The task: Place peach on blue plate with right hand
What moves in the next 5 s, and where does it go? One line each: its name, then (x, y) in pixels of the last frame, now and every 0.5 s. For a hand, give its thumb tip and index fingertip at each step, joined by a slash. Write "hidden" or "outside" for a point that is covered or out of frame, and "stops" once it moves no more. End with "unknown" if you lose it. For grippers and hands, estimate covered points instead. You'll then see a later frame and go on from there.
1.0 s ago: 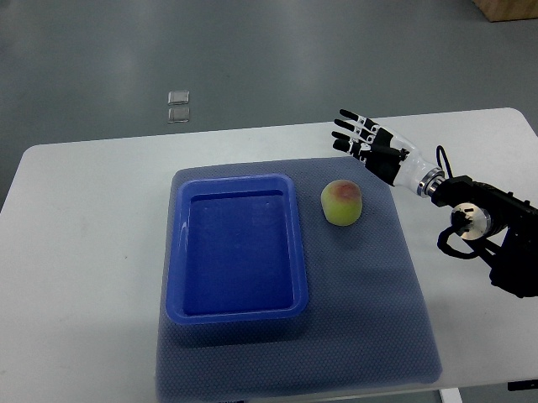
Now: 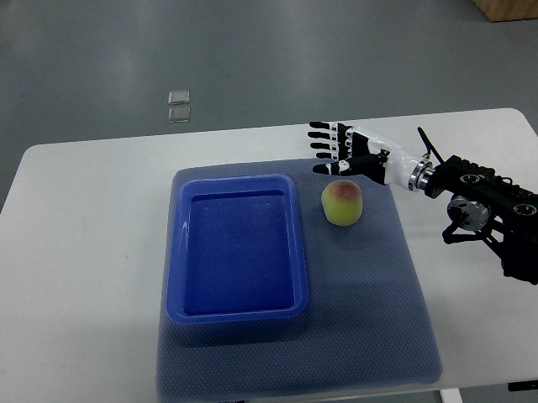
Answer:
yellow-red peach: (341, 202) (341, 202) (341, 202) (341, 202) (339, 199) (304, 193) (252, 199) (242, 221) (235, 239) stops
black and white robot hand: (314, 170)/(309, 124) (333, 181)/(318, 131) (348, 206)/(319, 158) (350, 217)/(319, 174) (348, 220)/(317, 182) (314, 213)/(281, 178) (265, 219)/(223, 184) (256, 237)/(207, 200) (248, 232)/(202, 190) (264, 154)/(253, 96) (337, 149)/(326, 105)

